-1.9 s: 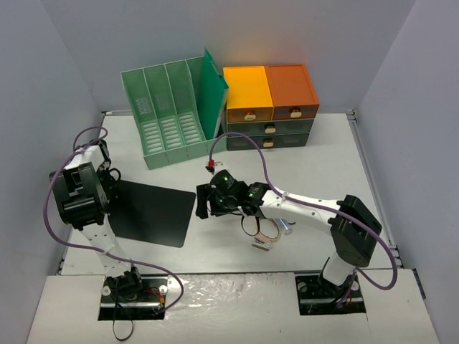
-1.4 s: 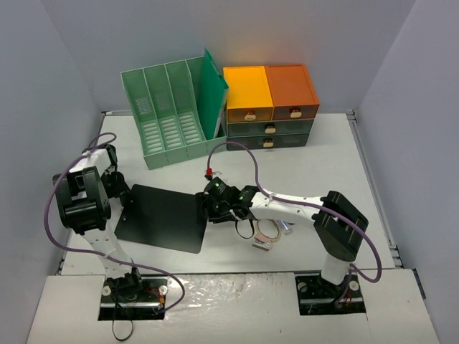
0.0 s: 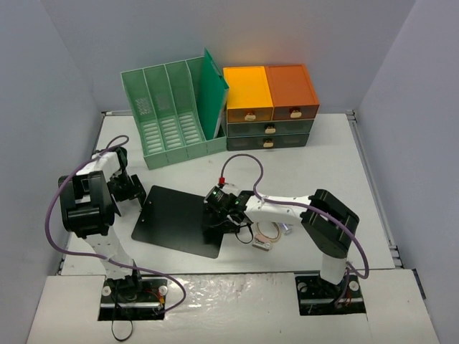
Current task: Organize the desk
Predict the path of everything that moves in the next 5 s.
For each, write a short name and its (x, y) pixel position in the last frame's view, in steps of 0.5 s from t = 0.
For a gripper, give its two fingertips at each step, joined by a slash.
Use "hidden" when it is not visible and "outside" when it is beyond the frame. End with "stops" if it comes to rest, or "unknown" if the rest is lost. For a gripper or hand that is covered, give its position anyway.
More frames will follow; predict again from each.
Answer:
black clipboard: (179, 221) (185, 212) (188, 209) (191, 208) (194, 206) (195, 205) (197, 202) (195, 194) (193, 191) (188, 188) (172, 163)
left gripper: (144, 208)/(121, 216) (147, 207)/(124, 216) (149, 207)/(126, 216) (151, 206)/(130, 216) (154, 205)/(138, 216) (157, 203)/(149, 214) (160, 198)/(157, 210) (163, 184)/(161, 191) (171, 181)/(170, 184) (168, 175)/(167, 178) (159, 157)/(158, 159)
right gripper: (207, 239)/(215, 235) (213, 217)/(220, 217) (215, 209)/(222, 210) (217, 204)/(223, 206) (217, 202)/(223, 204) (216, 201)/(223, 203) (216, 201)/(222, 203) (216, 201)/(222, 203) (214, 201)/(220, 204) (212, 204)/(222, 205) (222, 217)/(236, 217)

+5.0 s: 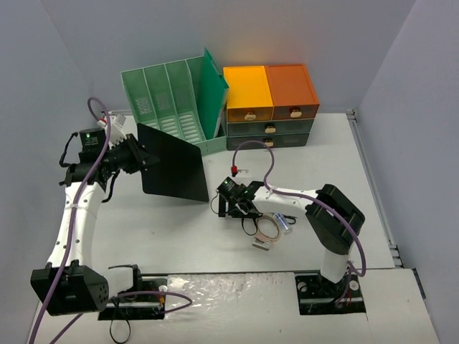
black clipboard: (173, 165) (161, 141) (141, 128) (130, 120) (130, 119) (133, 117) (144, 119) (148, 119) (148, 117) (147, 113) (142, 108)
green file rack: (176, 112) (176, 112) (176, 112) (176, 112) (176, 112) (176, 112) (176, 112) (176, 112) (175, 111) (172, 108) (166, 106)
green folder: (212, 95) (212, 95) (212, 95) (212, 95) (212, 95) (212, 95) (212, 95) (212, 95) (211, 95) (208, 95) (203, 95)
left gripper: (159, 158)/(158, 161) (152, 139)/(152, 142) (138, 131)/(139, 134) (130, 124)/(132, 126) (132, 122)/(134, 124) (138, 121)/(141, 122) (144, 105)/(147, 105) (145, 96)/(148, 95) (139, 88)/(151, 86) (127, 81)/(152, 77) (107, 83)/(146, 73)
right gripper: (222, 216)/(236, 217) (223, 220)/(238, 220) (225, 222)/(241, 221) (229, 224)/(244, 223) (231, 225)/(247, 224) (232, 226)/(247, 224) (232, 226)/(248, 225) (233, 226)/(250, 225) (232, 224)/(253, 221) (229, 222)/(258, 217) (229, 224)/(262, 217)

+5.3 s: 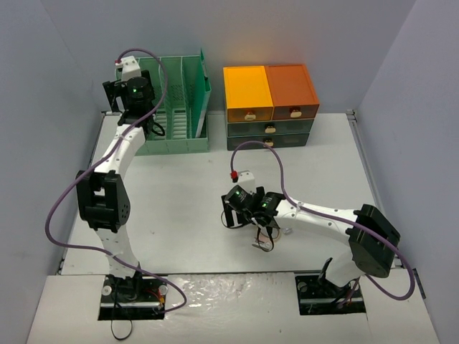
black clipboard: (143, 106) (144, 106) (144, 105) (144, 105) (144, 105) (145, 105) (145, 105) (140, 101) (136, 97) stops
left gripper: (105, 83)/(146, 71) (98, 75)/(143, 63) (87, 76)/(136, 63) (94, 104)/(129, 102) (120, 124)/(143, 139) (145, 127)/(164, 141) (164, 135)/(171, 139) (160, 122)/(165, 125) (155, 108)/(158, 111) (139, 109)/(159, 121) (138, 131)/(162, 153)
right gripper: (229, 226)/(263, 219) (227, 229)/(261, 220) (226, 231)/(259, 222) (225, 231)/(259, 223) (224, 230)/(259, 223) (225, 229)/(260, 222) (227, 225)/(262, 220) (230, 225)/(264, 220) (232, 225)/(266, 220) (230, 221)/(264, 217) (227, 203)/(262, 201)

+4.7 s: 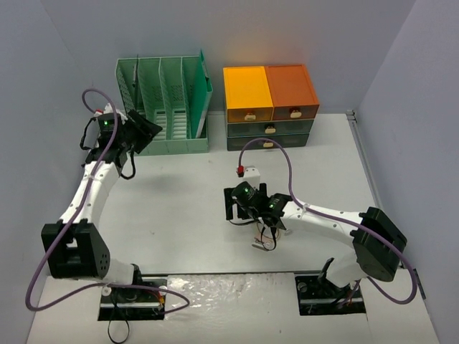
small translucent drawer: (291, 97) (291, 97) (291, 97) (290, 97) (290, 97) (290, 97) (290, 97) (290, 97) (290, 100) (292, 109) (293, 115)
left gripper: (133, 110)/(161, 128) (141, 141)/(163, 165) (145, 155)/(162, 182) (148, 165)/(161, 193) (150, 164)/(163, 193) (151, 164)/(163, 193) (152, 165)/(163, 194) (153, 166)/(163, 195) (153, 166)/(163, 195) stops
right gripper: (229, 219)/(263, 216) (225, 194)/(261, 194) (248, 150)/(274, 156) (262, 116)/(278, 130) (277, 106)/(286, 125) (289, 101)/(295, 123) (291, 105)/(295, 121) (290, 110)/(293, 118) (290, 115)/(291, 119) (292, 124)/(292, 129) (292, 130)/(293, 134)

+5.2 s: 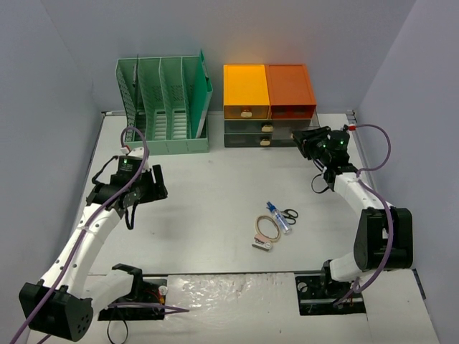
clear bottle with blue cap: (280, 218) (280, 218) (280, 218) (280, 218) (280, 218) (280, 218) (280, 218) (280, 216) (277, 214) (274, 211) (266, 205)
beige tape roll: (268, 229) (268, 229) (268, 229) (268, 229) (268, 229) (268, 229) (268, 228) (268, 227) (263, 226) (258, 225) (254, 226)
right gripper: (292, 133)/(293, 137) (285, 142)/(295, 162) (274, 171)/(290, 188) (270, 196)/(291, 204) (271, 205)/(293, 207) (273, 215)/(295, 210) (272, 221)/(293, 216) (271, 224)/(290, 217) (269, 222)/(286, 216) (267, 220)/(283, 215) (260, 212)/(275, 209)

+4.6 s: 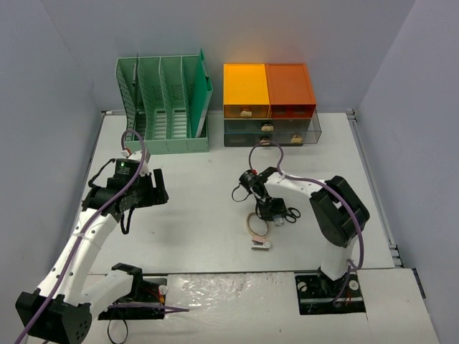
clear bottle with blue cap: (273, 211) (264, 203) (259, 185) (261, 134) (272, 102) (288, 109) (297, 115) (293, 114) (289, 111) stops
right gripper: (267, 219)/(283, 215) (258, 210)/(272, 207) (253, 189)/(265, 189) (254, 133)/(262, 142) (264, 96)/(268, 109) (282, 103)/(284, 116) (291, 108)/(292, 122) (289, 108)/(291, 128) (287, 107)/(293, 132) (283, 140)/(299, 159) (281, 151)/(303, 164)

